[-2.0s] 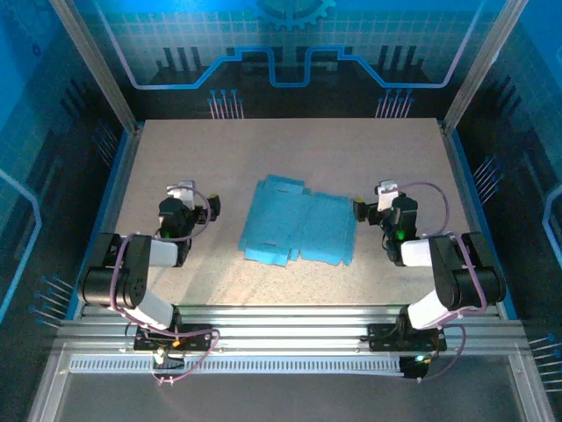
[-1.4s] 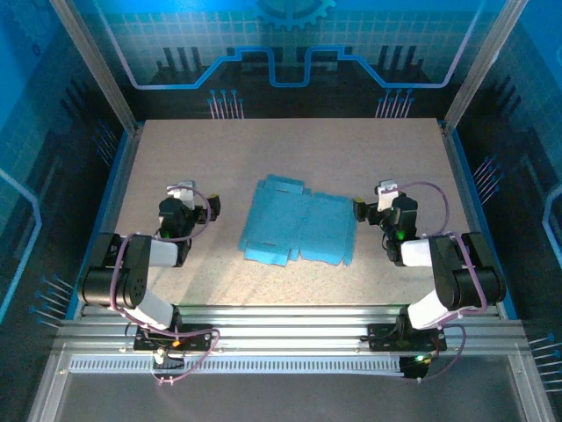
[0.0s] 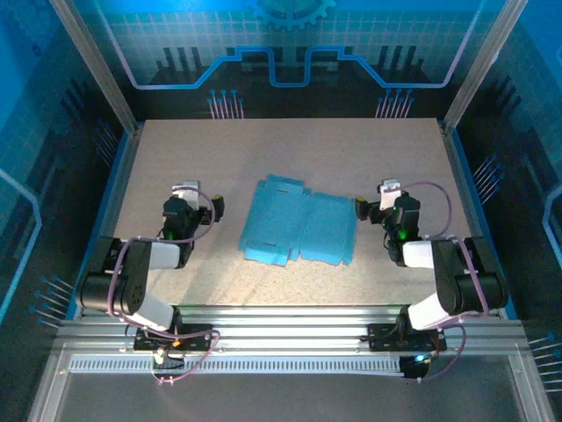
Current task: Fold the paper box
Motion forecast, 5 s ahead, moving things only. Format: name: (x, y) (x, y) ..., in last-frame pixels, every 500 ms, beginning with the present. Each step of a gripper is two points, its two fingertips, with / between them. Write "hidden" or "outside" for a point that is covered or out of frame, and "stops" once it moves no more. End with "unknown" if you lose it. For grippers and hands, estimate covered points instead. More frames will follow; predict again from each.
flat blue and white paper box: (296, 222) (296, 222) (296, 222) (296, 222) (296, 222) (296, 221) (294, 220) (293, 216) (298, 201) (326, 172) (310, 189)
robot's left gripper: (188, 195)/(217, 196) (205, 178)/(236, 178) (230, 216)/(257, 212) (244, 218)/(271, 215) (245, 221)/(273, 219) (244, 223)/(272, 220) (245, 223)/(272, 220) (245, 224)/(272, 220) (247, 211)/(269, 200) (222, 194)/(240, 180) (200, 199)/(214, 179)
robot's right gripper: (361, 197)/(391, 192) (349, 183)/(379, 181) (333, 223)/(359, 229) (332, 240)/(358, 249) (330, 242)/(353, 252) (331, 243)/(351, 252) (327, 242)/(343, 248) (331, 237)/(338, 240) (339, 215)/(343, 216) (337, 162)/(341, 161) (276, 214)/(280, 209)

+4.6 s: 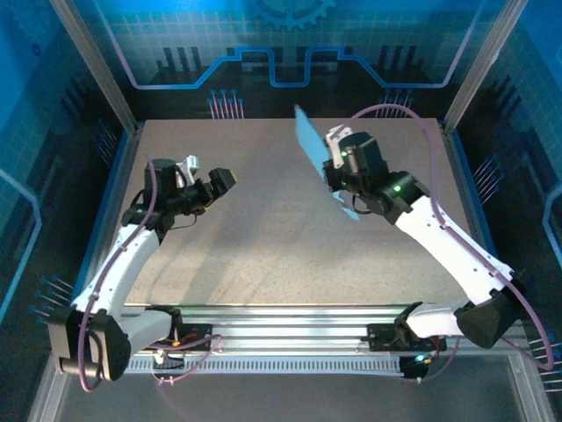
flat blue and white paper box: (330, 168) (307, 192) (284, 217) (265, 236) (265, 236) (265, 236) (265, 236) (270, 236) (275, 236) stops
robot's left gripper: (218, 195)/(236, 179) (198, 200)/(212, 180) (197, 206)/(212, 188) (201, 220)/(217, 203) (210, 232)/(232, 218) (215, 235)/(239, 223) (217, 235)/(241, 223) (222, 234)/(244, 221) (223, 231)/(246, 218) (227, 208)/(249, 196) (229, 207)/(251, 197)
robot's right gripper: (330, 163)/(334, 161) (272, 222)/(276, 215) (262, 253)/(275, 236) (269, 245)/(287, 230) (315, 237)/(329, 239) (313, 242)/(324, 245) (315, 241)/(321, 243) (326, 227)/(330, 228) (329, 211)/(335, 212) (325, 203)/(338, 204) (307, 209)/(333, 206)

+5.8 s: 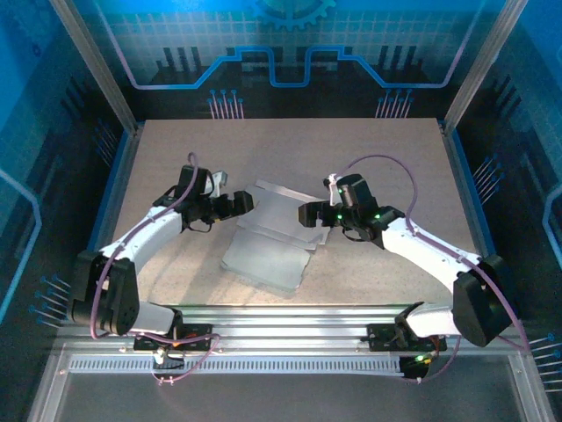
robot's left gripper: (228, 212)/(251, 205) (229, 211)/(253, 205) (232, 214)/(256, 207) (236, 208)/(260, 202) (244, 210)/(268, 202) (243, 207)/(268, 198) (242, 209)/(266, 198) (243, 212)/(268, 203) (232, 215)/(258, 206) (233, 211)/(259, 202) (227, 196)/(252, 187)
robot's right gripper: (302, 212)/(328, 209) (306, 225)/(332, 221) (303, 229)/(327, 227) (294, 231)/(318, 230) (300, 227)/(324, 230) (298, 213)/(323, 215) (301, 204)/(325, 204) (296, 214)/(320, 209) (289, 230)/(314, 227) (288, 233)/(314, 228) (284, 237)/(308, 232)

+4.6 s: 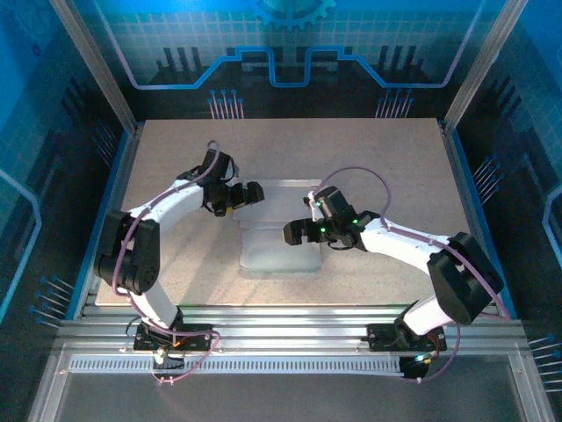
robot's left gripper: (234, 208)/(259, 199) (226, 194)/(250, 186) (226, 194)/(248, 187) (228, 205)/(251, 197) (234, 226)/(261, 218) (236, 225)/(263, 219) (235, 225)/(261, 219) (238, 225)/(264, 219) (243, 224)/(269, 218) (253, 219)/(278, 213) (255, 221)/(280, 216)
robot's right gripper: (288, 234)/(313, 229) (283, 237)/(307, 232) (279, 237)/(303, 232) (274, 237)/(297, 232) (279, 248)/(301, 243) stops

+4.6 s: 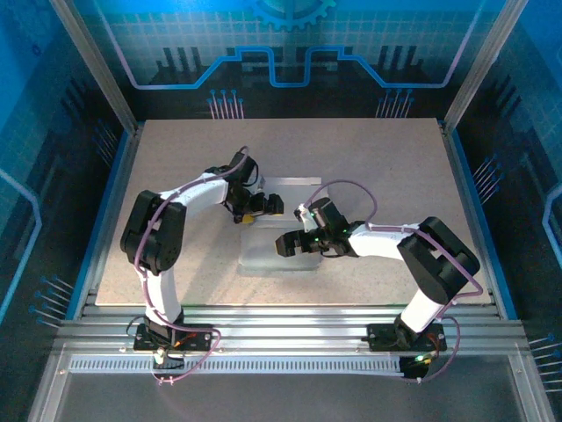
robot's left gripper: (254, 220)/(280, 214) (255, 221)/(280, 216) (257, 221)/(282, 218) (259, 225)/(283, 222) (263, 202)/(286, 197) (254, 192)/(278, 186) (241, 189)/(264, 178) (241, 176)/(264, 165) (240, 179)/(264, 169) (244, 181)/(267, 172) (248, 179)/(270, 170)
robot's right gripper: (278, 248)/(300, 243) (278, 248)/(300, 243) (278, 247)/(300, 243) (278, 247)/(300, 243) (281, 249)/(304, 243) (282, 245)/(306, 240) (274, 232)/(298, 226) (273, 229)/(298, 225) (272, 231)/(297, 227) (271, 230)/(294, 227) (269, 229)/(292, 225)

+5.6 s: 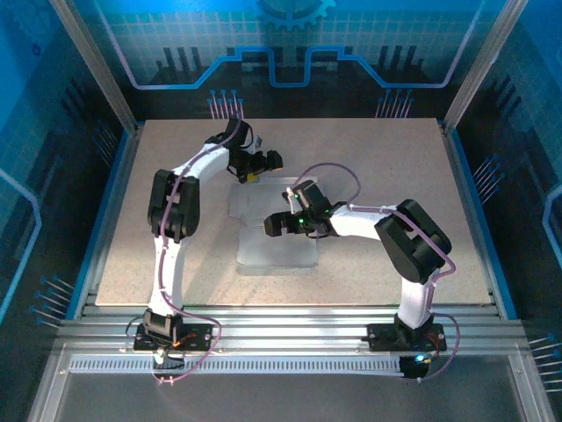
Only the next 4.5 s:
flat blue and white paper box: (278, 224) (278, 225) (279, 225) (279, 227) (279, 228) (279, 228) (281, 229) (283, 230) (292, 218) (295, 217)
robot's left gripper: (257, 177)/(279, 168) (258, 179)/(279, 170) (248, 176)/(272, 168) (228, 182)/(251, 173) (224, 189)/(238, 182) (232, 192)/(239, 188) (236, 192)/(239, 190) (239, 192)/(239, 192) (248, 176)/(248, 176) (252, 178)/(253, 178)
robot's right gripper: (268, 228)/(291, 224) (268, 228)/(291, 224) (269, 230)/(293, 226) (270, 232)/(293, 227) (271, 234)/(293, 229) (271, 235)/(293, 229) (271, 235)/(293, 229) (271, 233)/(294, 229) (271, 232)/(293, 226) (278, 252)/(297, 247)

